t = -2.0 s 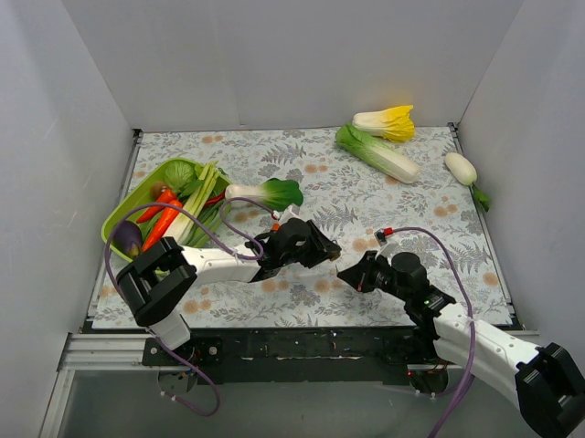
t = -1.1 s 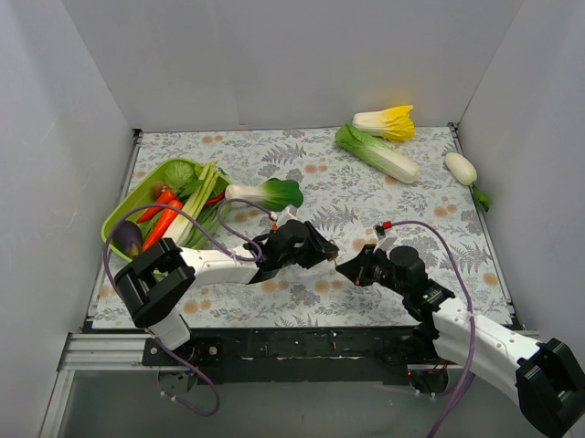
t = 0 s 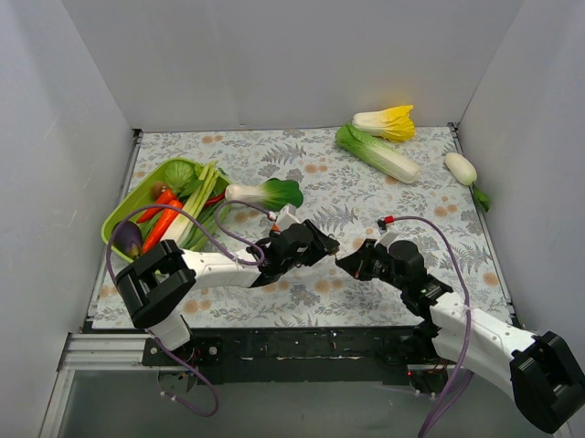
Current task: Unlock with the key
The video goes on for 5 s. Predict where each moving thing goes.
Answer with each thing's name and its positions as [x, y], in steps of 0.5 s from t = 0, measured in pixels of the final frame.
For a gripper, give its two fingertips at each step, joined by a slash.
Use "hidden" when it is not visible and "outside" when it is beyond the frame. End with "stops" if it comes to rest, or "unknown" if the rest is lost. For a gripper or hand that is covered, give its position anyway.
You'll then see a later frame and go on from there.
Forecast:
small brass padlock: [332, 247] [333, 245] [335, 241] [337, 240] [338, 240] [339, 240] [340, 240] [342, 239] [345, 240] [342, 239] [347, 232]
robot's left gripper: [330, 249]/[338, 244] [331, 247]/[339, 242] [334, 244]/[341, 240] [335, 244]/[343, 240] [335, 245]/[344, 243] [337, 244]/[345, 244] [338, 243]/[346, 244] [340, 242]/[349, 244] [343, 244]/[352, 245] [341, 244]/[349, 245] [344, 237]/[352, 238]
robot's right gripper: [338, 260]/[338, 260] [338, 258]/[338, 258] [339, 255]/[339, 255] [341, 255]/[341, 255] [341, 257]/[341, 257] [341, 257]/[341, 257] [342, 256]/[342, 256] [345, 252]/[345, 252] [348, 252]/[348, 252] [346, 251]/[346, 251] [347, 246]/[347, 246]

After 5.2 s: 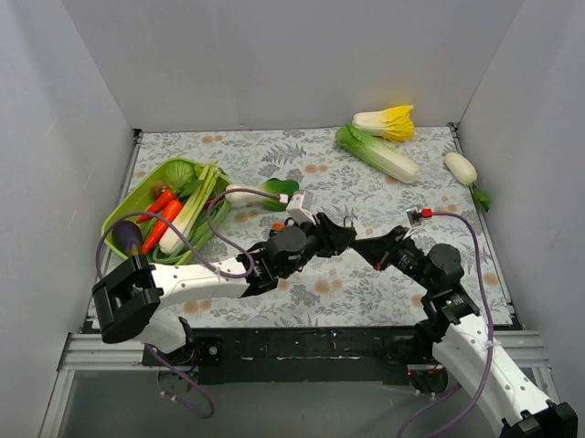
robot's right gripper: [351, 241]/[351, 241] [351, 246]/[353, 245] [350, 247]/[352, 246] [349, 248]/[353, 247] [350, 250]/[355, 248] [354, 255]/[359, 255] [350, 255]/[355, 255] [350, 253]/[353, 252] [350, 250]/[350, 250] [348, 248]/[348, 248] [346, 246]/[346, 246]

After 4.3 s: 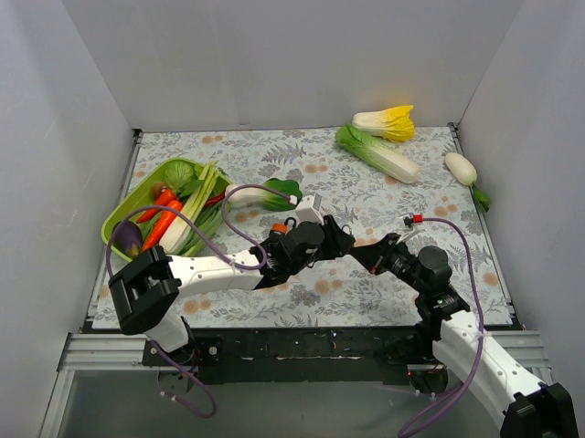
small brass padlock: [346, 236] [347, 235] [347, 233] [347, 233] [341, 253] [334, 276] [334, 286] [335, 288] [335, 288] [335, 282] [329, 266]
small silver key: hidden hidden [342, 252] [342, 253] [333, 271] [323, 292] [322, 300] [323, 301] [323, 300] [326, 299] [321, 279]
robot's left gripper: [344, 240]/[354, 239] [344, 237]/[352, 238] [346, 236]/[353, 238] [348, 237]/[353, 240] [340, 243]/[345, 248] [332, 277]/[333, 284] [331, 289]/[330, 295] [333, 290]/[332, 295] [336, 287]/[334, 293] [333, 283]/[333, 288] [321, 264]/[329, 268]
robot's right gripper: [349, 248]/[349, 248] [346, 247]/[346, 247] [345, 246]/[345, 246] [345, 247]/[345, 247] [351, 248]/[359, 241] [344, 256]/[349, 241] [345, 280]/[343, 262] [345, 285]/[342, 268] [344, 286]/[342, 274] [342, 276]/[342, 276] [338, 259]/[338, 259]

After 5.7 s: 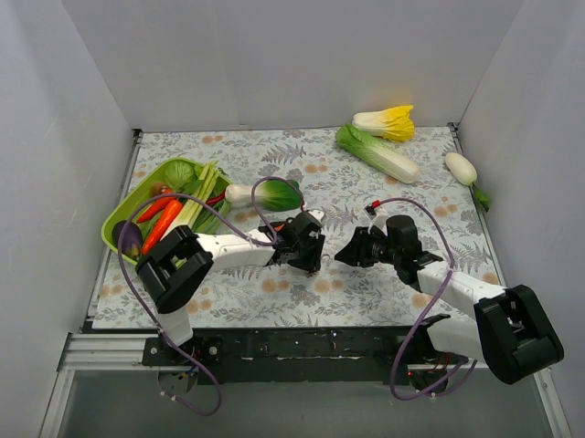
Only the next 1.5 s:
small brass padlock: [319, 264] [311, 242] stops
small silver key: [310, 274] [304, 251] stops
robot's left gripper: [308, 263]/[318, 266] [302, 241]/[312, 244] [288, 233]/[319, 240] [277, 194]/[310, 198]
robot's right gripper: [335, 255]/[340, 255] [344, 250]/[355, 249] [353, 252]/[366, 251] [369, 224]/[385, 222]

